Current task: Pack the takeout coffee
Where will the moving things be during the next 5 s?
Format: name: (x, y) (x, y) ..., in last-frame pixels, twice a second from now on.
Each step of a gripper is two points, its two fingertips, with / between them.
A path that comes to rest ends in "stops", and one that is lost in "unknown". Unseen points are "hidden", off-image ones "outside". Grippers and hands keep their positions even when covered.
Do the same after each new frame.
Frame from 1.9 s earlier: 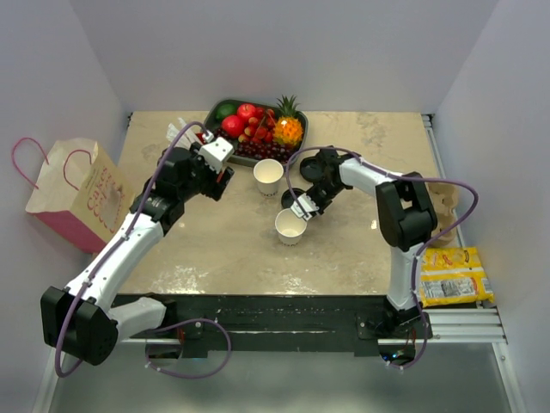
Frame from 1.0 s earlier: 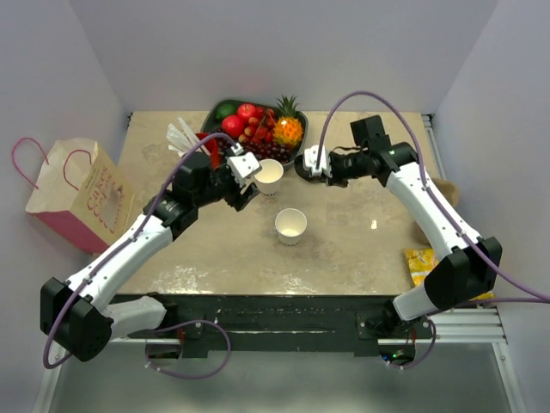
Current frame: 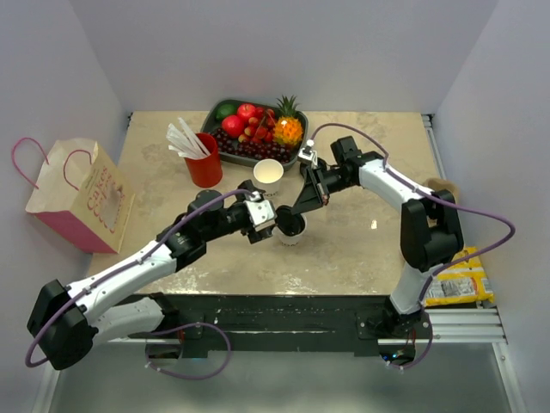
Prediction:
robot's left gripper: (265, 192)/(277, 222) (272, 194)/(283, 223) (278, 193)/(289, 222) (284, 193)/(294, 222) (285, 197)/(295, 225) (286, 199)/(296, 226) (287, 201)/(296, 228) (287, 202)/(296, 229) (283, 202)/(293, 228) stops
robot's right gripper: (292, 212)/(291, 212) (297, 213)/(297, 213) (299, 211)/(299, 211) (298, 212)/(299, 213) (299, 211)/(300, 213) (299, 210)/(300, 212) (300, 209)/(302, 209) (300, 210)/(303, 211) (311, 202)/(314, 200) (318, 229)/(319, 228) (312, 234)/(312, 232)

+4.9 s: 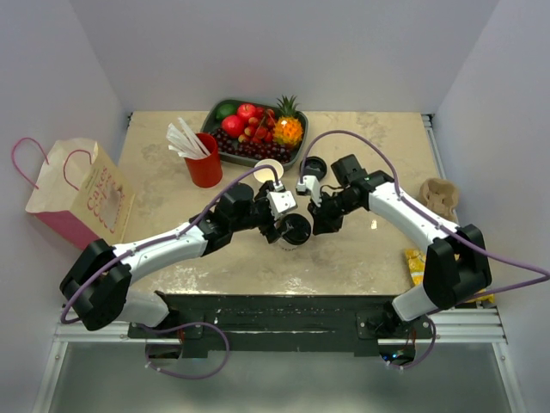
robot's left gripper: (282, 201)/(293, 227) (280, 200)/(292, 225) (279, 199)/(291, 224) (273, 194)/(287, 219) (255, 200)/(275, 213) (259, 215)/(275, 225) (262, 222)/(277, 229) (259, 221)/(273, 224) (260, 221)/(274, 225) (263, 216)/(276, 223) (265, 221)/(278, 229)
robot's right gripper: (313, 234)/(313, 232) (307, 232)/(307, 230) (303, 230)/(304, 228) (303, 228)/(303, 225) (299, 208)/(301, 200) (288, 212)/(291, 208) (287, 215)/(290, 213) (287, 220)/(289, 220) (287, 221)/(287, 222) (288, 223)/(289, 221) (293, 229)/(295, 225)

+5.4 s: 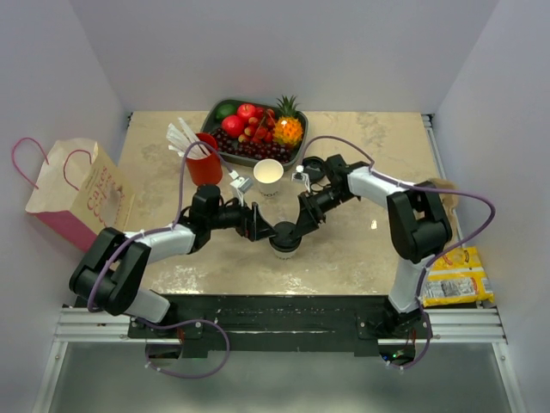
robot's left gripper: (265, 223)/(277, 232) (265, 220)/(276, 233) (274, 228)/(283, 243) (275, 228)/(286, 244) (275, 230)/(285, 248) (272, 235)/(281, 254) (263, 219)/(274, 234) (268, 220)/(279, 226) (270, 224)/(281, 230) (273, 225)/(283, 230) (274, 231)/(283, 238)
robot's right gripper: (293, 238)/(295, 233) (291, 234)/(297, 227) (288, 231)/(294, 225) (288, 230)/(293, 224) (287, 229)/(292, 223) (287, 225)/(293, 216) (289, 218)/(297, 210) (296, 230)/(306, 225) (296, 237)/(305, 232) (295, 238)/(303, 232) (291, 231)/(298, 226)

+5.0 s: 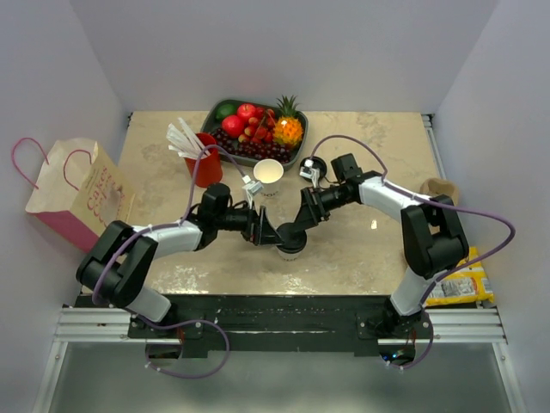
robot's left gripper: (274, 234)/(284, 241) (276, 239)/(287, 247) (278, 233)/(285, 237) (276, 231)/(281, 229) (278, 225)/(283, 223) (277, 224)/(282, 221) (277, 227)/(282, 225) (277, 226)/(283, 226) (274, 216)/(283, 221) (261, 208)/(272, 220) (264, 207)/(276, 215)
robot's right gripper: (291, 231)/(298, 226) (289, 230)/(297, 226) (288, 232)/(297, 231) (288, 231)/(295, 235) (286, 225)/(292, 230) (281, 216)/(287, 224) (285, 222)/(291, 232) (287, 222)/(293, 232) (290, 216)/(298, 220) (310, 216)/(321, 208) (305, 239)/(315, 230)

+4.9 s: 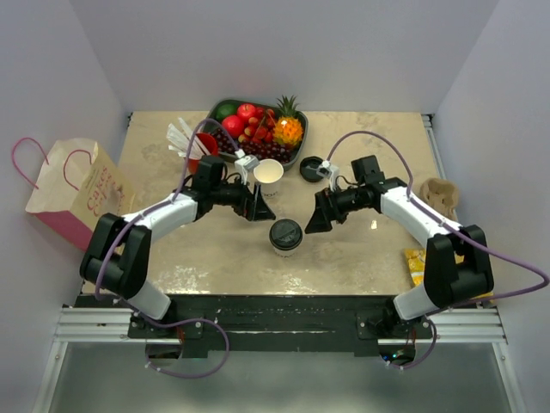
white paper coffee cup: (286, 238) (286, 238) (284, 238) (279, 237) (278, 237) (275, 235) (269, 238) (265, 241) stops
black cup lid: (286, 234) (286, 234) (284, 236) (279, 232) (278, 233) (275, 231) (268, 236) (264, 237) stops
robot's left gripper: (263, 208)/(275, 216) (259, 199)/(270, 204) (262, 211)/(272, 213) (263, 216)/(272, 217) (252, 216)/(263, 218) (252, 209)/(265, 211) (255, 216)/(266, 219) (235, 218)/(251, 222) (233, 223)/(245, 225) (241, 236)/(249, 236) (246, 243)/(252, 241)
robot's right gripper: (305, 231)/(316, 222) (303, 247)/(304, 241) (299, 263)/(299, 261) (300, 242)/(300, 240) (301, 230)/(302, 229) (292, 253)/(292, 252) (291, 244)/(291, 244) (288, 221)/(288, 221) (282, 210)/(295, 202) (275, 223)/(281, 224) (270, 233)/(274, 234)

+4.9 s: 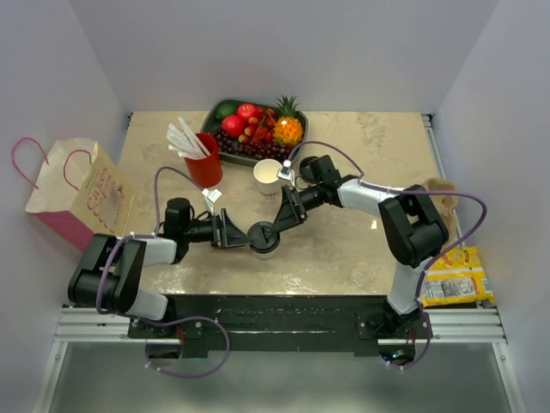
white paper coffee cup: (264, 241) (264, 241) (262, 240) (259, 239) (256, 240) (254, 241) (252, 241) (250, 239) stops
black cup lid: (263, 237) (263, 237) (261, 236) (258, 235) (256, 237) (253, 237) (251, 237) (249, 235) stops
robot's left gripper: (245, 243)/(252, 241) (248, 246)/(252, 241) (248, 241)/(252, 238) (249, 229)/(256, 232) (252, 222)/(259, 221) (253, 228)/(258, 224) (254, 229)/(258, 225) (246, 219)/(250, 220) (239, 240)/(245, 239) (239, 252)/(237, 243) (236, 226)/(241, 220)
robot's right gripper: (271, 231)/(275, 231) (271, 238)/(275, 242) (270, 233)/(273, 237) (263, 223)/(267, 226) (265, 228)/(272, 231) (259, 247)/(267, 248) (259, 247)/(268, 249) (258, 244)/(266, 245) (256, 241)/(264, 241) (255, 241)/(263, 241) (263, 235)/(271, 235)

